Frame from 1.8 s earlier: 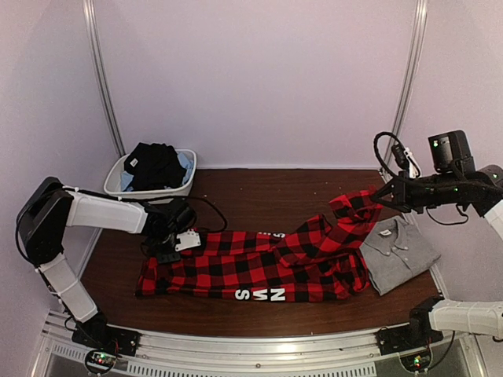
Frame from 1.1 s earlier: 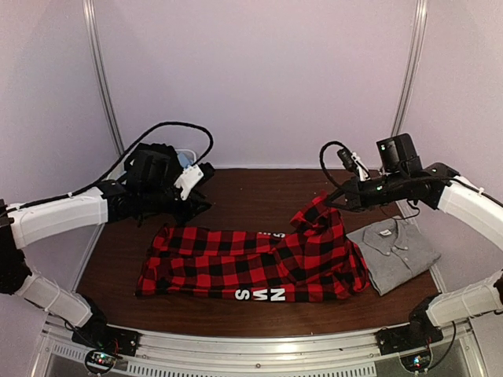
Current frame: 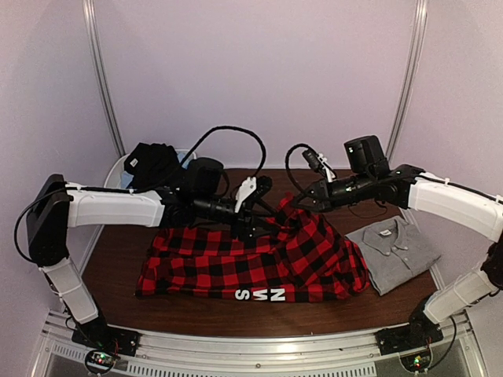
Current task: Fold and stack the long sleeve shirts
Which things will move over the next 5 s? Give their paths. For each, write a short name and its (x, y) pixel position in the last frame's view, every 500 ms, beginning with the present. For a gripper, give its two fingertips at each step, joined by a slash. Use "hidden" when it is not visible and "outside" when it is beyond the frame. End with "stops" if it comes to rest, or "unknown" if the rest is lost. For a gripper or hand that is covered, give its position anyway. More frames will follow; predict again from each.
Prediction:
robot's left gripper: (275, 214)/(277, 231) (272, 215)/(274, 233) (278, 219)/(279, 236) (284, 230)/(284, 231) (274, 207)/(274, 208) (293, 231)/(292, 232) (285, 292)/(285, 293) (281, 289)/(281, 290) (274, 284)/(273, 285) (274, 278)/(273, 279) (282, 220)/(282, 221)
robot's right gripper: (292, 204)/(292, 204) (292, 207)/(293, 207) (292, 210)/(293, 210) (293, 211)/(293, 211) (309, 206)/(321, 206) (335, 193)/(348, 196) (328, 215)/(341, 217) (324, 225)/(333, 227) (321, 245)/(329, 246) (323, 241)/(336, 241) (327, 222)/(341, 223)

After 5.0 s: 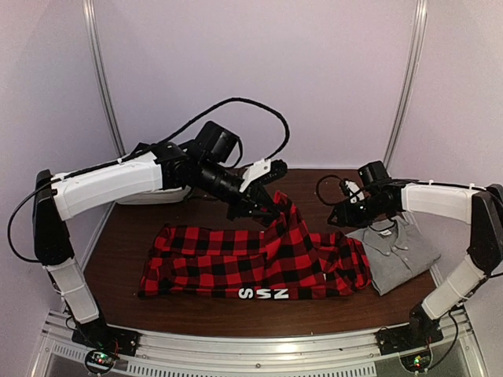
robot's left gripper: (277, 214)/(277, 215) (232, 207)/(232, 208) (214, 209)/(214, 209) (203, 219)/(203, 220) (193, 233)/(193, 233) (189, 239)/(189, 239) (185, 242)/(186, 243) (168, 235)/(189, 244) (186, 216)/(207, 225) (194, 250)/(214, 260) (191, 255)/(213, 267)
robot's right gripper: (329, 221)/(342, 223) (331, 224)/(344, 225) (330, 230)/(343, 232) (329, 229)/(341, 230) (327, 231)/(339, 232) (323, 236)/(335, 237) (318, 242)/(330, 243) (318, 239)/(331, 239) (306, 245)/(320, 244) (307, 254)/(321, 253) (299, 240)/(313, 238)

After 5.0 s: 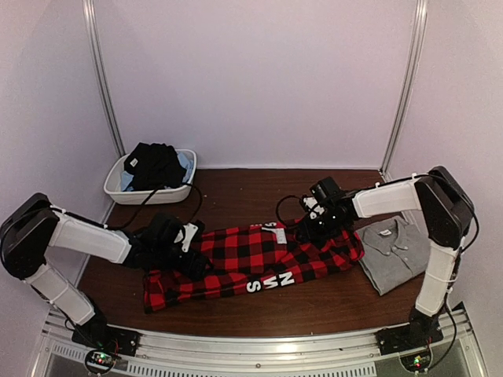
red and black plaid shirt: (249, 260) (262, 264) (263, 265) (262, 266) (263, 265) (270, 256) (274, 254) stops
robot's left gripper: (191, 256)/(213, 268) (232, 277)/(251, 297) (241, 266)/(261, 288) (229, 264)/(250, 286) (219, 283)/(237, 302) (240, 287)/(256, 306) (264, 274)/(279, 296) (241, 229)/(264, 253) (217, 233)/(241, 255) (210, 257)/(231, 279) (218, 268)/(235, 292)
robot's right gripper: (297, 238)/(312, 236) (279, 207)/(293, 204) (286, 195)/(304, 189) (295, 217)/(313, 214) (293, 224)/(311, 224) (284, 207)/(301, 206) (290, 205)/(310, 200) (304, 203)/(330, 194) (290, 290)/(312, 269) (294, 322)/(311, 299) (294, 326)/(305, 310)

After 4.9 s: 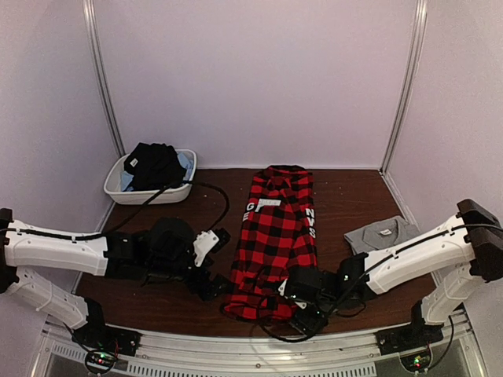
red and black plaid shirt: (277, 252) (277, 253) (278, 255) (280, 258) (279, 255) (278, 250) (277, 244) (278, 235) stops
robot's left gripper: (214, 263)/(233, 286) (227, 292)/(237, 319) (230, 299)/(237, 330) (237, 310)/(239, 327) (239, 323)/(239, 324) (242, 333)/(242, 334) (241, 258)/(241, 259) (244, 228)/(244, 229) (246, 225)/(248, 227) (235, 215)/(246, 223) (248, 225)/(260, 235)
robot's right gripper: (293, 328)/(308, 307) (298, 318)/(299, 316) (305, 323)/(305, 323) (306, 325)/(307, 324) (308, 328)/(308, 328) (305, 331)/(306, 330) (303, 263)/(304, 263) (304, 232)/(305, 232) (302, 235)/(312, 230) (312, 210)/(326, 207) (300, 240)/(313, 238)

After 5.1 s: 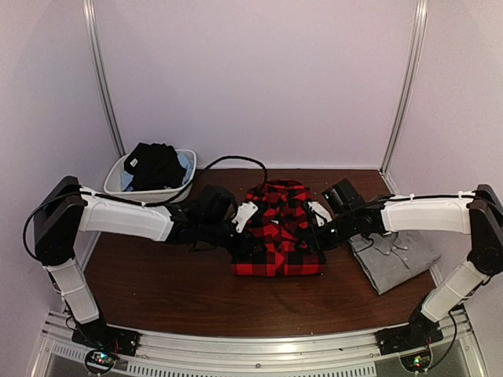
red and black plaid shirt: (278, 232) (278, 239) (278, 239) (278, 239) (278, 239) (278, 239) (278, 239) (278, 239) (278, 243) (279, 253) (281, 262)
robot's left gripper: (254, 238)/(265, 249) (253, 279)/(263, 291) (250, 268)/(264, 285) (250, 243)/(269, 259) (240, 254)/(260, 269) (229, 237)/(254, 255) (224, 239)/(245, 261) (225, 245)/(244, 269) (228, 249)/(242, 276) (237, 280)/(235, 316) (242, 287)/(240, 320)
robot's right gripper: (296, 248)/(308, 246) (301, 274)/(314, 272) (306, 253)/(322, 250) (297, 246)/(314, 244) (296, 254)/(312, 251) (295, 265)/(315, 255) (297, 294)/(314, 280) (297, 300)/(310, 286) (303, 295)/(304, 295) (299, 312)/(299, 311) (295, 319)/(296, 319)

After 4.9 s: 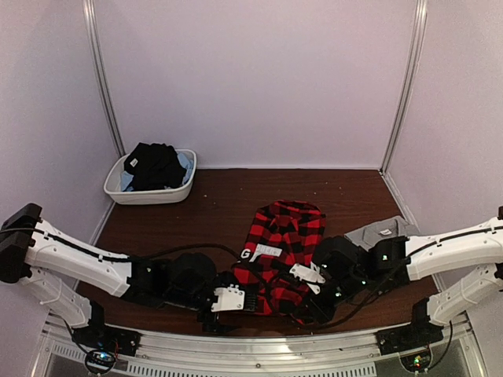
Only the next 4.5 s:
red and black plaid shirt: (281, 262) (281, 263) (280, 265) (278, 268) (273, 274) (272, 285) (273, 273) (273, 270) (273, 270) (271, 265)
robot's left gripper: (243, 289)/(240, 325) (239, 297)/(239, 302) (244, 304)/(244, 306) (240, 304)/(240, 305) (238, 312)/(238, 313) (233, 325)/(233, 326) (246, 278)/(246, 279) (245, 246)/(245, 247) (245, 248)/(245, 248) (245, 235)/(245, 235)
robot's right gripper: (295, 317)/(295, 317) (298, 320)/(298, 320) (294, 324)/(305, 307) (292, 332)/(308, 308) (300, 321)/(304, 315) (298, 338)/(299, 336) (302, 285)/(304, 283) (300, 263)/(308, 260) (298, 261)/(308, 257) (297, 271)/(309, 264)

